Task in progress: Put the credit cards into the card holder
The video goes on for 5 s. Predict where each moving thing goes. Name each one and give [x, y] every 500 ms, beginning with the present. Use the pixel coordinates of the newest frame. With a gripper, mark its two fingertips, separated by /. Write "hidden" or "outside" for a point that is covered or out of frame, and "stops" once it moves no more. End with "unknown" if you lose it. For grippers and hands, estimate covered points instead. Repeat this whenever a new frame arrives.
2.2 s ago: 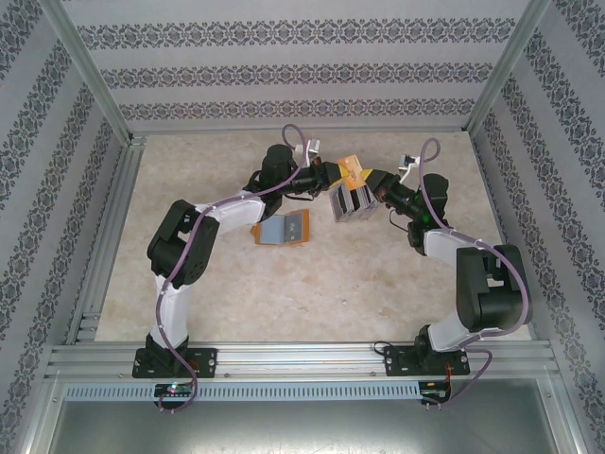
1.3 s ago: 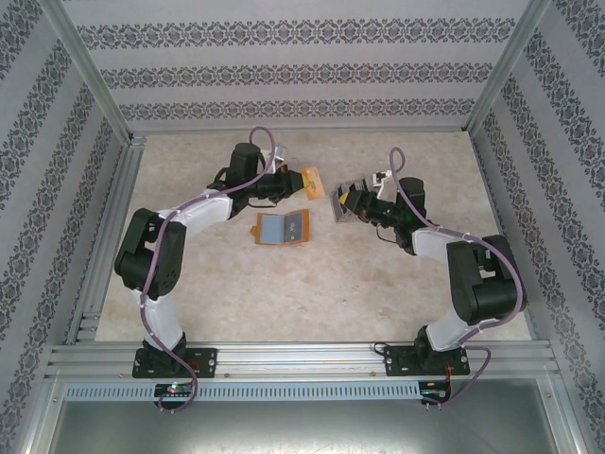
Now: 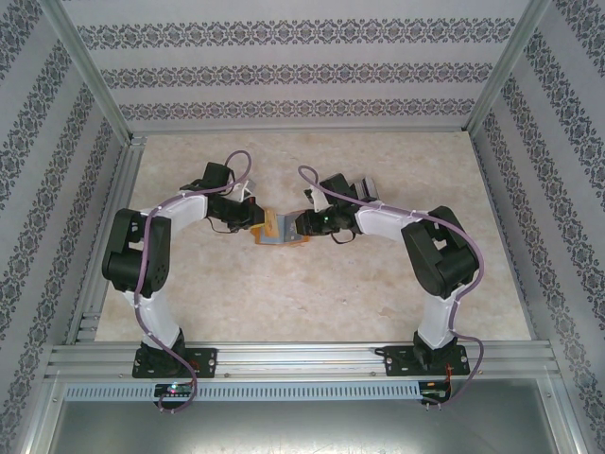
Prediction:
orange credit card: [270, 223] [272, 224] [275, 226] [278, 227] stops
robot's left gripper: [266, 222]/[267, 222] [270, 223]/[270, 222] [274, 224]/[274, 224] [275, 227]/[275, 227] stops

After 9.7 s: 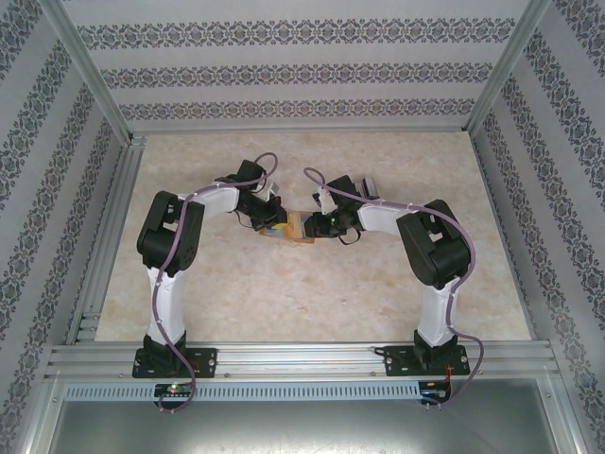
robot's left gripper: [287, 225]/[288, 225] [289, 224]/[290, 224] [289, 225]/[290, 225] [288, 225]/[289, 225] [289, 225]/[290, 225] [289, 226]/[296, 224] [282, 221]/[291, 219] [280, 220]/[286, 219] [286, 227]/[288, 227] [292, 228]/[295, 227] [298, 224]/[302, 224]

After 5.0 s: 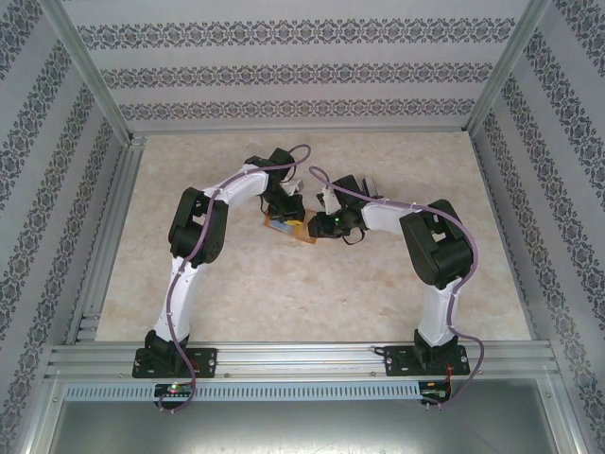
robot's left gripper: [298, 224]/[302, 224] [293, 210]/[299, 209] [290, 196]/[297, 194] [283, 210]/[290, 208] [295, 201]/[303, 198] [320, 199]/[328, 195] [328, 205]/[337, 200] [331, 204]/[340, 199] stops
robot's right gripper: [310, 233]/[316, 233] [319, 226]/[326, 227] [344, 206]/[351, 207] [371, 192]/[379, 194] [375, 184]/[383, 187] [367, 186]/[376, 189] [365, 188]/[373, 190] stops

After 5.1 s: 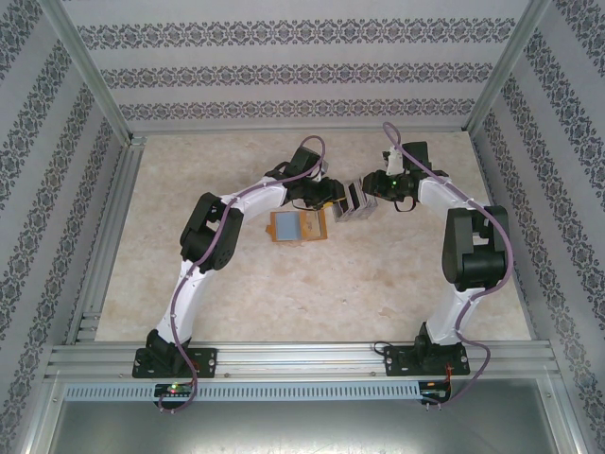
red credit card: hidden hidden hidden [372, 187] [373, 185] [372, 179] [355, 185] [330, 204] [310, 221] [304, 223] [300, 222]
robot's left gripper: [335, 202]/[344, 197] [335, 202]/[344, 197] [335, 202]/[344, 197] [335, 202]/[344, 197] [335, 202]/[344, 197] [334, 204]/[343, 199] [326, 190]/[336, 186] [280, 199]/[291, 195] [269, 222]/[278, 218] [271, 225]/[279, 222] [272, 227]/[280, 224]
robot's right gripper: [363, 187]/[371, 190] [364, 187]/[371, 190] [367, 188]/[371, 190] [370, 185]/[373, 186] [374, 184]/[375, 184] [378, 175]/[378, 175] [360, 183]/[361, 183] [325, 202]/[326, 202] [311, 218]/[312, 219] [308, 219]/[309, 219] [304, 218]/[305, 218]

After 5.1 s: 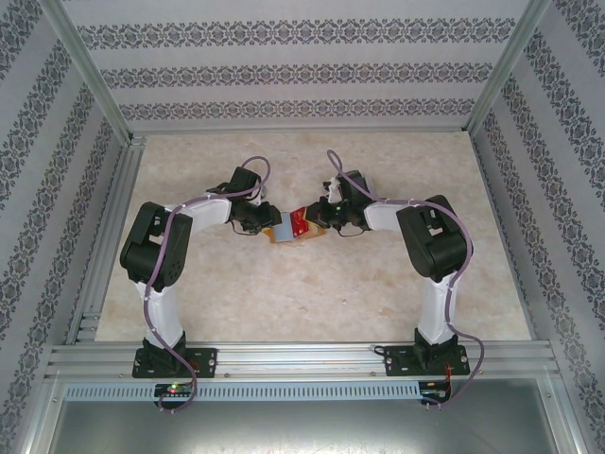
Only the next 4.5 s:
red credit card: [300, 221] [295, 224] [292, 226] stops
robot's left gripper: [272, 226]/[280, 223] [272, 227]/[280, 224] [272, 227]/[280, 224] [273, 227]/[279, 224] [275, 228]/[276, 228] [276, 229]/[276, 228] [273, 228]/[276, 227] [264, 223]/[272, 220] [253, 230]/[260, 225] [255, 228]/[261, 223]
robot's right gripper: [304, 218]/[305, 219] [300, 220]/[301, 221] [297, 224]/[299, 225] [303, 220]/[306, 220] [303, 226]/[305, 226] [295, 227]/[297, 228] [295, 227]/[298, 227] [292, 225]/[303, 224] [279, 232]/[296, 227] [277, 233]/[296, 226]

